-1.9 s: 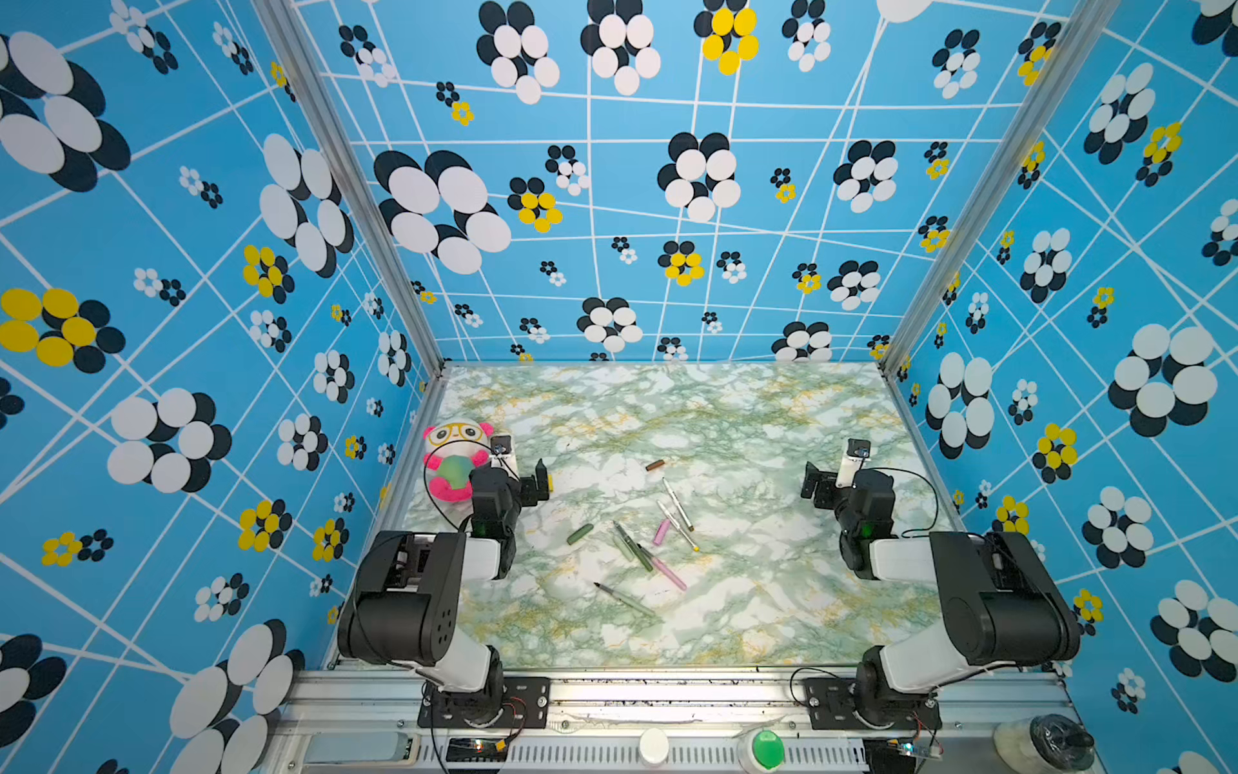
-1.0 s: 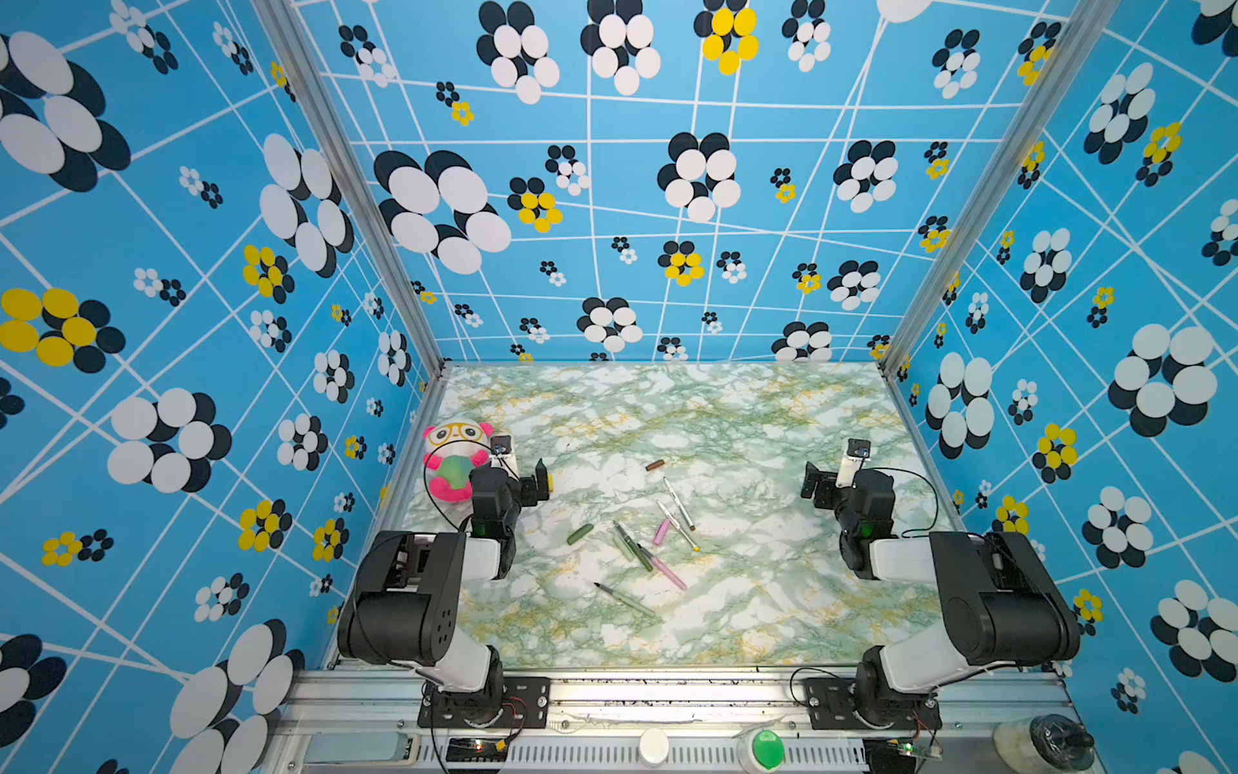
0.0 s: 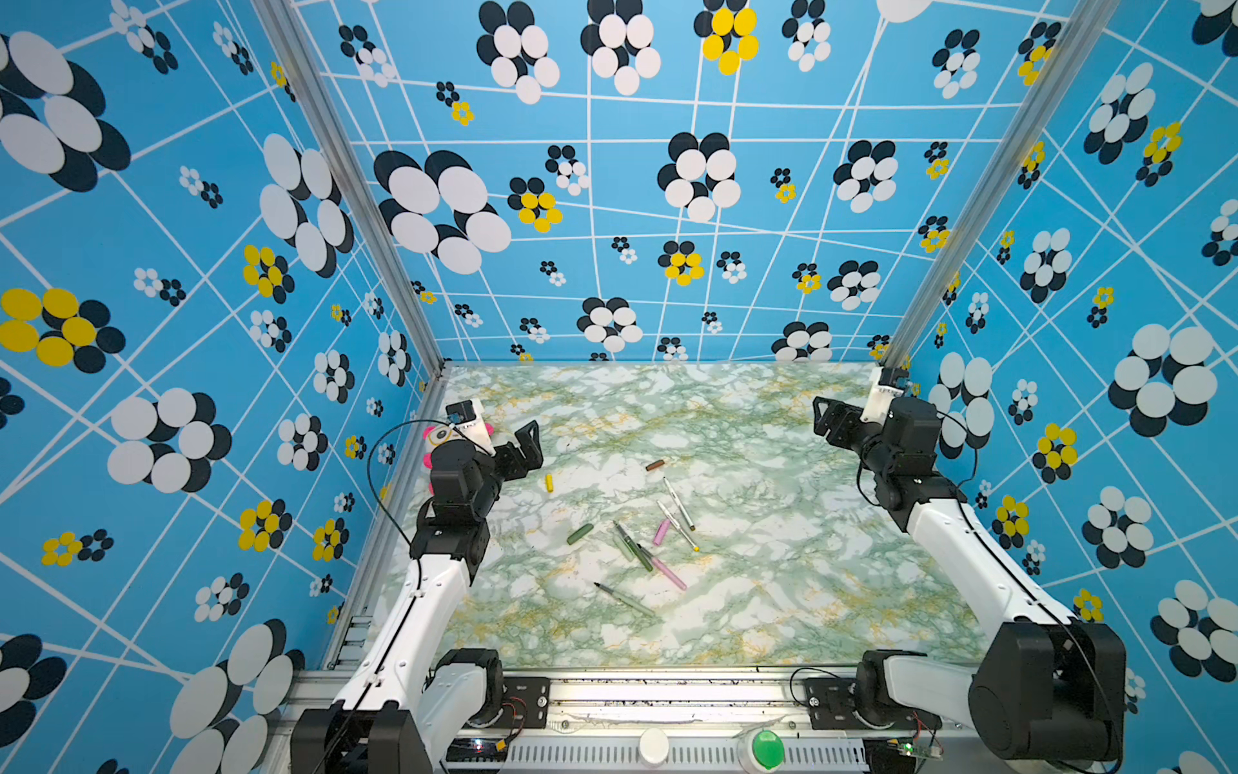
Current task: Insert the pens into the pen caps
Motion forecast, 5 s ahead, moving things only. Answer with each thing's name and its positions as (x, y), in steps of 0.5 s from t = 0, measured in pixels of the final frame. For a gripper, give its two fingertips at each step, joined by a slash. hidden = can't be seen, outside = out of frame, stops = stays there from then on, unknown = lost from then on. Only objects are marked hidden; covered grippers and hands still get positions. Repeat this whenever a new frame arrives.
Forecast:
pink pen: (663, 567) (663, 567) (663, 567) (663, 567) (663, 567) (663, 567) (670, 508) (671, 457) (660, 440) (650, 422) (649, 425)
robot's left gripper: (489, 435)/(535, 425) (548, 464)/(592, 467) (564, 484)/(606, 497) (560, 488)/(602, 505) (561, 490)/(603, 507) (564, 484)/(605, 502) (564, 463)/(608, 483) (610, 455)/(642, 475) (639, 456)/(660, 469) (639, 448)/(659, 452) (646, 442)/(658, 444)
robot's right gripper: (816, 400)/(852, 411) (721, 474)/(746, 469) (673, 557)/(687, 544) (663, 573)/(672, 562) (656, 569)/(662, 561) (655, 563)/(657, 560) (658, 519)/(661, 515) (670, 437)/(673, 436) (652, 424)/(655, 423) stops

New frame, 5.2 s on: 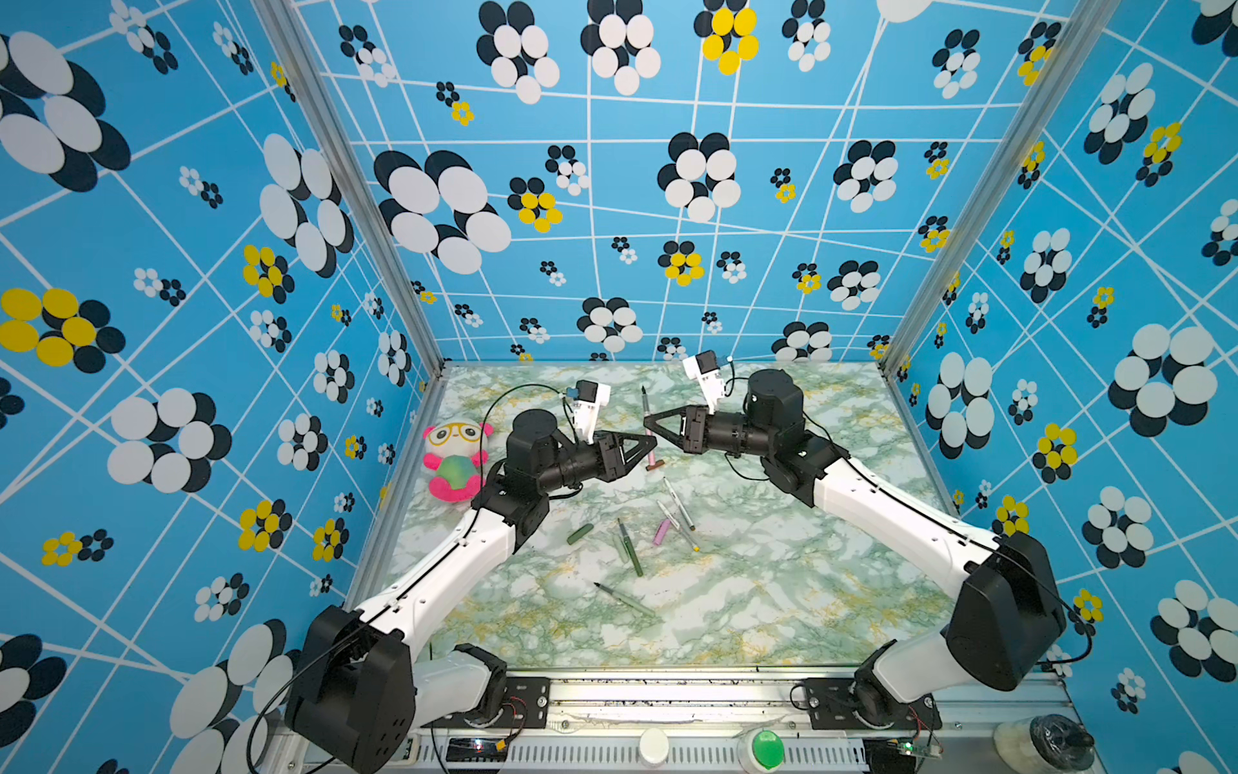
pink pen: (648, 426) (648, 426) (648, 427) (595, 454) (582, 488) (586, 492) (590, 488) (593, 484) (610, 488) (633, 485) (658, 479)
pink pen cap: (662, 532) (662, 532) (662, 532) (662, 532) hidden hidden hidden hidden (671, 480) (669, 460) (666, 433)
robot's left gripper: (648, 440)/(656, 442) (652, 440)/(656, 440) (653, 440)/(656, 440) (595, 461)/(600, 461) (581, 509)/(586, 508) (587, 506)/(591, 505) (593, 501)/(598, 500) (595, 497)/(600, 496) (606, 500)/(611, 499) (644, 509)/(648, 509) (663, 497)/(667, 497)
robot's right gripper: (645, 421)/(647, 421) (645, 422)/(647, 422) (645, 422)/(648, 421) (673, 444)/(687, 445) (653, 523)/(670, 522) (655, 543)/(671, 540) (653, 532)/(665, 531) (655, 529)/(660, 528) (662, 506)/(666, 505) (669, 427)/(673, 428) (662, 415)/(666, 416)

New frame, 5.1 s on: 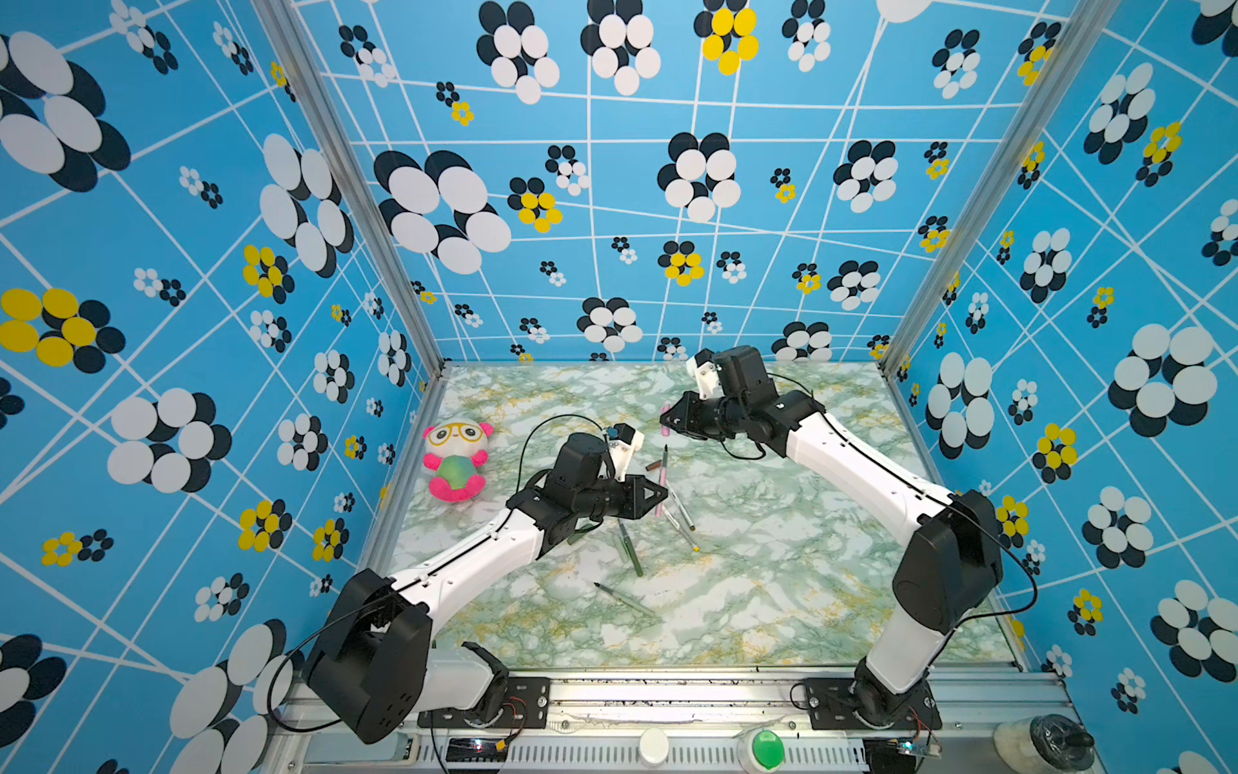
pink pen: (663, 478) (662, 476) (662, 476) (661, 476) (660, 474) (660, 473) (660, 471) (657, 464) (654, 452) (656, 441) (660, 430)
robot's left gripper: (663, 494)/(667, 494) (663, 489)/(667, 489) (663, 488)/(667, 488) (663, 487)/(667, 487) (660, 482)/(664, 482) (659, 481)/(664, 482) (659, 481)/(663, 482) (657, 473)/(662, 473) (653, 456)/(657, 457) (657, 445)/(661, 445) (662, 437)/(666, 438)

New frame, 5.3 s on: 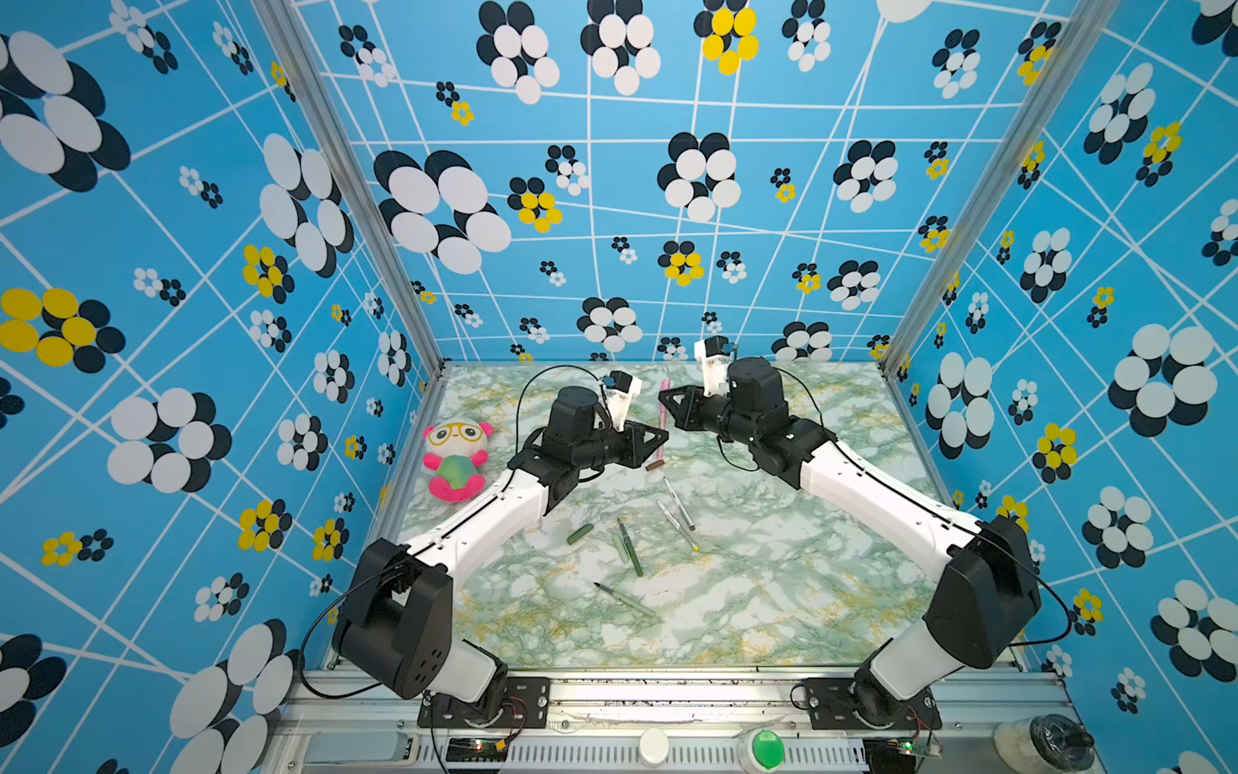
pink pen: (662, 424) (663, 431) (662, 425) (667, 424) (673, 427) (677, 428) (697, 419) (739, 450) (763, 485) (763, 494) (762, 495)
pink pen cap: (663, 399) (667, 405) (661, 398) (667, 397) (675, 400) (679, 401) (703, 392) hidden hidden hidden hidden
robot's left gripper: (663, 432)/(667, 432) (664, 443)/(667, 444) (665, 434)/(669, 435) (670, 437)/(674, 438) (676, 442)/(680, 443) (680, 441)/(683, 442) (689, 442)/(706, 447) (680, 454)/(698, 464) (671, 462)/(691, 472) stops
robot's right gripper: (659, 399)/(662, 399) (662, 407)/(666, 408) (659, 434)/(670, 434) (674, 425)/(685, 425) (670, 426)/(678, 426) (673, 424)/(676, 424) (694, 412)/(698, 413) (735, 440)/(739, 441) (765, 487)/(769, 487) (758, 495)/(762, 495) (758, 495)/(762, 495)

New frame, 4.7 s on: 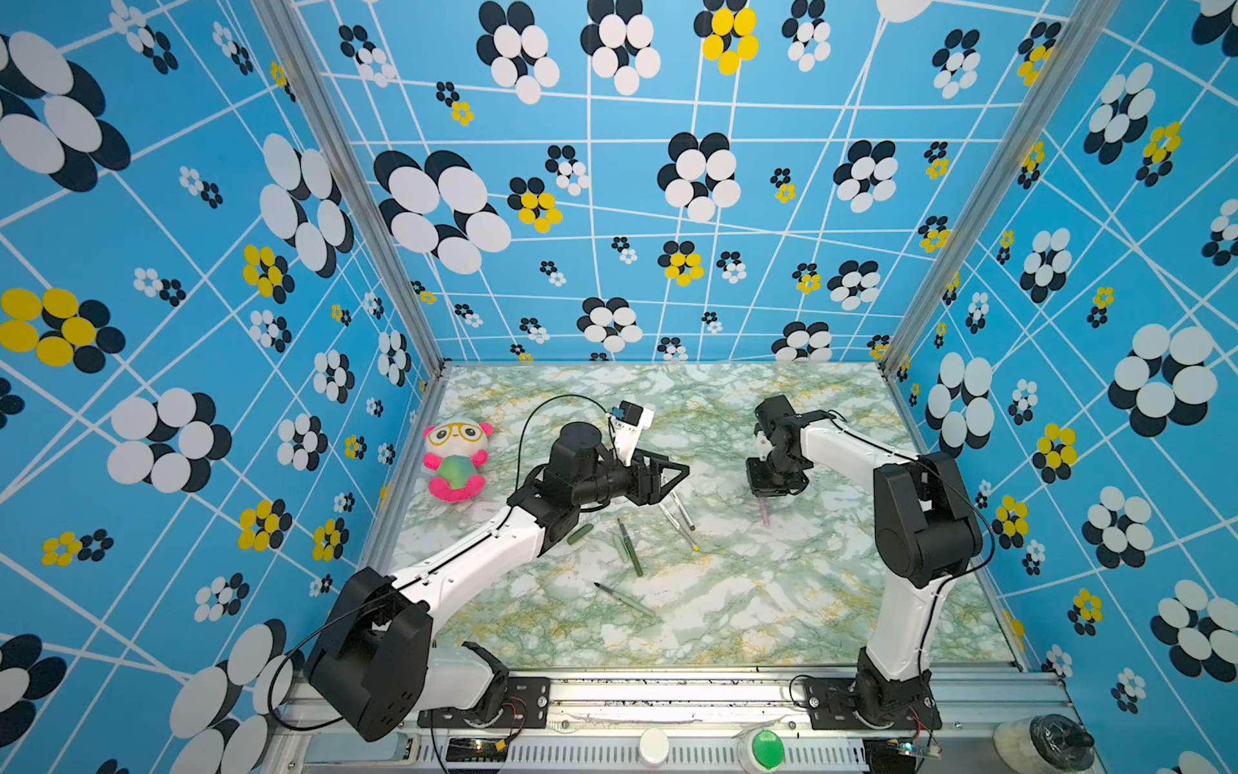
white pen: (679, 505) (679, 505) (679, 505) (679, 505) (679, 505) (679, 505) (679, 505) (679, 505) (678, 503) (676, 489) (671, 435)
robot's left gripper: (669, 461)/(688, 471) (669, 461)/(688, 471) (668, 463)/(687, 473) (664, 460)/(685, 469) (618, 444)/(650, 456) (570, 455)/(611, 463) (568, 466)/(607, 467) (571, 467)/(608, 465) (570, 470)/(607, 470) (566, 473)/(603, 474) (598, 462)/(630, 465)
robot's right gripper: (758, 494)/(762, 494) (758, 495)/(763, 495) (757, 493)/(766, 493) (757, 491)/(772, 491) (724, 460)/(741, 459) (674, 492)/(692, 489) (669, 498)/(682, 494) (671, 494)/(676, 492) (669, 492)/(673, 490) (672, 488)/(675, 487) (682, 402)/(685, 403)

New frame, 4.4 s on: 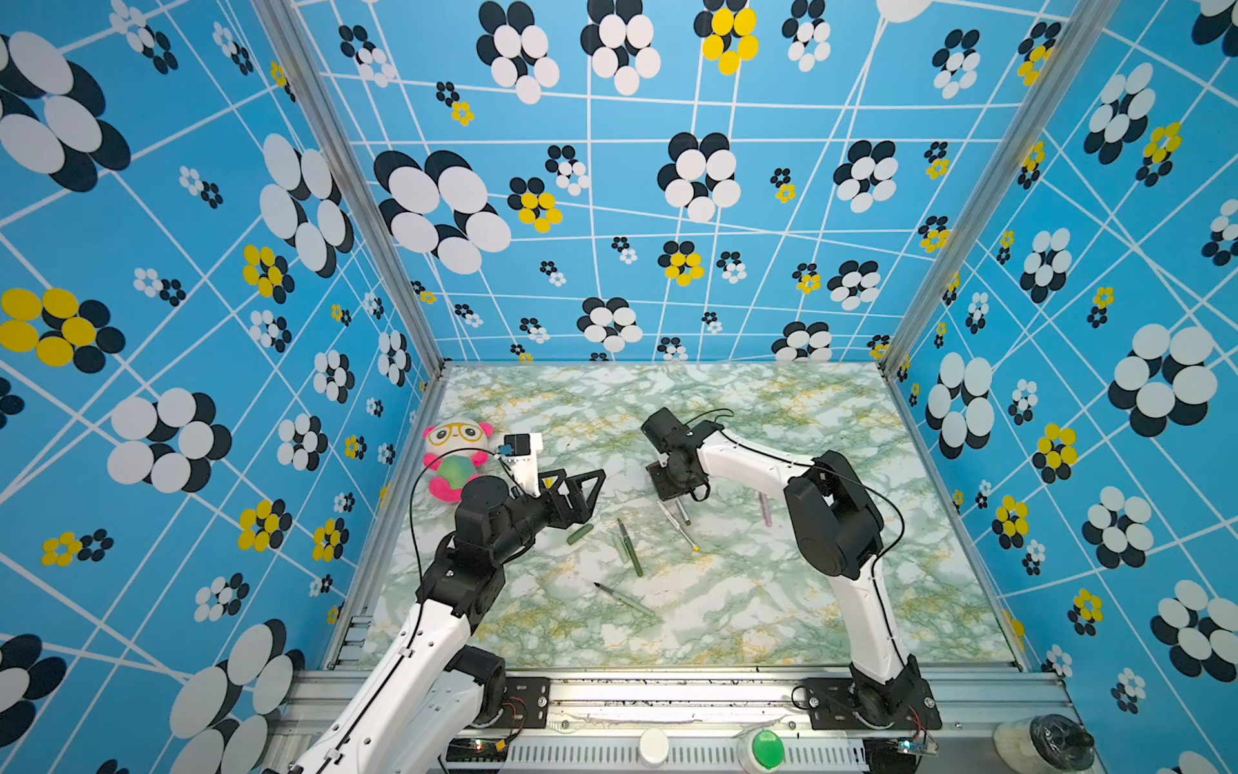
white pen: (677, 499) (672, 446) (663, 414) (654, 416) (655, 417) (648, 422) (617, 441) (589, 463) (583, 474) stops
robot's left gripper: (566, 472)/(603, 474) (587, 468)/(621, 470) (649, 452)/(669, 455) (663, 434)/(676, 434) (667, 435)/(672, 435) (665, 440)/(668, 439) (616, 456)/(620, 456) (590, 484)/(595, 484) stops
robot's right gripper: (669, 489)/(673, 488) (681, 415)/(684, 415) (657, 399)/(659, 399) (650, 406)/(652, 407) (652, 405)/(653, 406) (651, 405)/(660, 406) (675, 400)/(709, 413) (656, 417)/(686, 434) (653, 445)/(678, 459) (655, 459)/(670, 468) (653, 463)/(662, 469)

